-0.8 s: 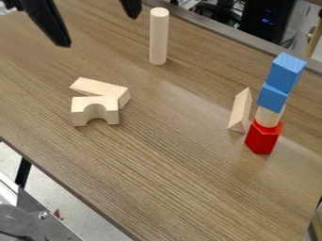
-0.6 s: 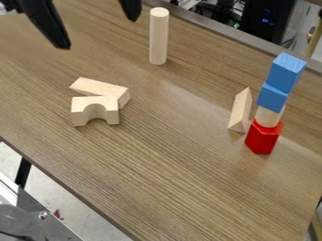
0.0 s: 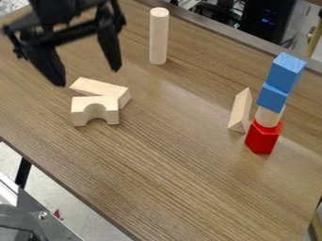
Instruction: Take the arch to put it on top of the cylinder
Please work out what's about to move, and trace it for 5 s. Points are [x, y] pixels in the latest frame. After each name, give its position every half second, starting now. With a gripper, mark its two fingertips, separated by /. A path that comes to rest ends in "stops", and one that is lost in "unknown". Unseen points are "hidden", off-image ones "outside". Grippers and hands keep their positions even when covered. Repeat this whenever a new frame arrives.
wooden arch block: [95, 110] [95, 110] [95, 110] [95, 110] [94, 109] [92, 85] [89, 60] hidden hidden hidden [164, 0]
black robot gripper: [60, 85]/[116, 70] [60, 106]/[106, 101] [57, 119]/[99, 120] [52, 127]/[92, 130] [57, 126]/[89, 128] [59, 106]/[87, 106] [61, 86]/[84, 83] [79, 59]/[100, 56] [109, 29]/[128, 26] [134, 5]/[153, 3] [143, 10]/[160, 8]

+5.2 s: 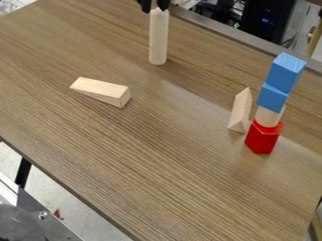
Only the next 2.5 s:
wooden arch block: [164, 0] [164, 1] [161, 3] [160, 5] stops
black robot gripper: [146, 13]/[164, 11] [146, 16]/[163, 13] [143, 19]/[160, 16] [142, 22]/[163, 18] [141, 22]/[170, 14] [140, 22]/[176, 11]

